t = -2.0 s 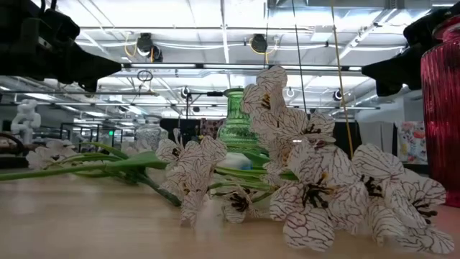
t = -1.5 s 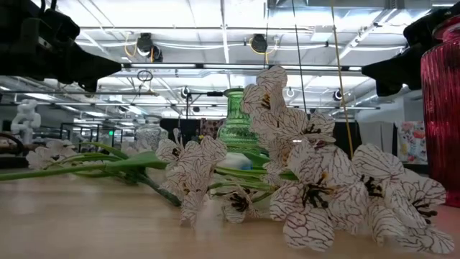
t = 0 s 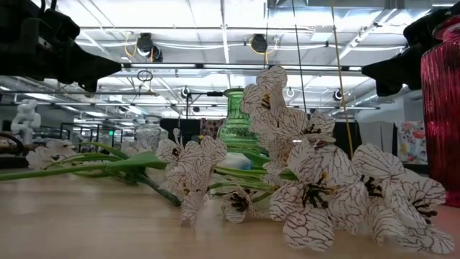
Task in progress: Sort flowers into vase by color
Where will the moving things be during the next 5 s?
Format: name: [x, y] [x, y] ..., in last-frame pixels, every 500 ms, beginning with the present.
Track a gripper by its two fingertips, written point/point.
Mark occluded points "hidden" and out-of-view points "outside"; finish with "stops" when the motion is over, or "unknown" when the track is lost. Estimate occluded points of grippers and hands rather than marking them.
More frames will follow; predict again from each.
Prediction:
robot's right gripper: [363, 70]/[363, 70] [363, 70]/[363, 70] [363, 70]/[363, 70] [363, 70]/[363, 70] [363, 70]/[363, 70] [363, 70]/[363, 70] [362, 69]/[362, 69] outside outside [315, 57]/[315, 57] [316, 59]/[316, 59]

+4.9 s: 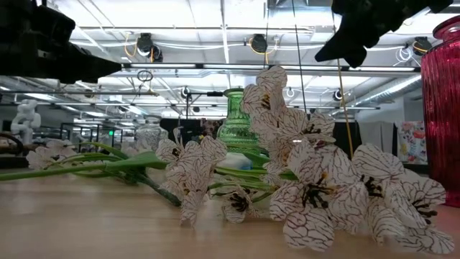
robot's left gripper: [120, 69]/[119, 69] outside outside [166, 22]/[166, 22] [169, 32]/[168, 30] [174, 36]/[173, 35] [174, 37]/[173, 35] [175, 36]/[175, 34] [178, 36]/[177, 34] [183, 36]/[183, 35] [183, 36]/[182, 35]
robot's right gripper: [316, 59]/[316, 59] [316, 59]/[316, 59] [314, 66]/[314, 66] [314, 92]/[314, 92] [302, 107]/[302, 107] [295, 106]/[295, 106] [292, 99]/[292, 99] [282, 119]/[285, 121] [278, 140]/[286, 143] [270, 158]/[281, 161] [273, 168]/[282, 169]

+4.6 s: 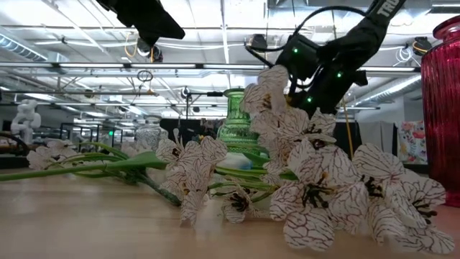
white tulip with green stem: [287, 163] [287, 163] [282, 150] [278, 128] [282, 87] [287, 54] [294, 32] [301, 18] [304, 13] [308, 8] [309, 7]
spray of white purple-veined flowers: [295, 171] [295, 171] [285, 172] [275, 172] stops
robot's left gripper: [183, 36]/[183, 35] [183, 36]/[182, 35] [183, 36]/[182, 35] [183, 36]/[182, 35] [183, 36]/[183, 35] [189, 26]/[189, 25] [202, 4]/[202, 3] outside outside outside outside
robot's right gripper: [270, 162]/[281, 164] [274, 168]/[282, 169] [278, 169]/[279, 169] [275, 139]/[275, 139] [278, 86]/[278, 86] [291, 57]/[291, 57] [292, 35]/[292, 35] outside outside outside outside

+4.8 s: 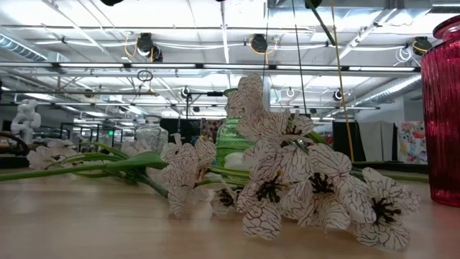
white tulip with green stem: [310, 6] [306, 8] [303, 10] [303, 10] hidden hidden hidden hidden hidden hidden [443, 3]
robot's right gripper: outside outside outside outside outside outside/[319, 2] [338, 17]/[332, 32] [342, 19]/[337, 32] stops

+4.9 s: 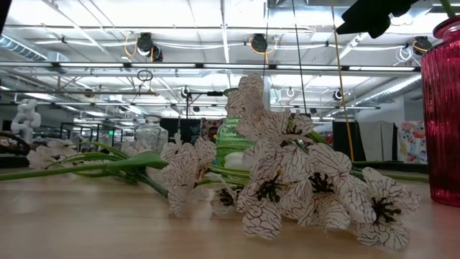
white tulip with green stem: [444, 3] [438, 3] [440, 3] [433, 3] [424, 4] [424, 4] [424, 4] [425, 4] [427, 4] stops
red ribbed glass vase: [446, 115] [446, 115] [446, 115] [441, 114] [437, 113] [436, 113] [436, 113] [437, 113] stops
robot's left gripper: outside outside outside outside outside outside outside [363, 63]/[384, 36] [386, 117]/[419, 101] [392, 130]/[418, 121] [395, 117]/[421, 108]

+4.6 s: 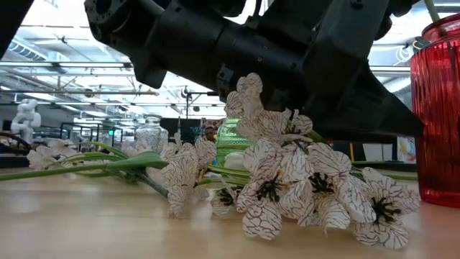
robot's left gripper: [391, 130]/[416, 123] [396, 116]/[421, 106] [397, 107]/[423, 96] [362, 91]/[380, 80] outside outside outside outside outside [229, 6]/outside [229, 6]/outside
robot's right gripper: [342, 21]/[338, 34] [342, 21]/[338, 34] [342, 21]/[338, 34] [349, 21]/[344, 35] [380, 61]/[374, 72] outside/[444, 132] outside outside outside outside outside

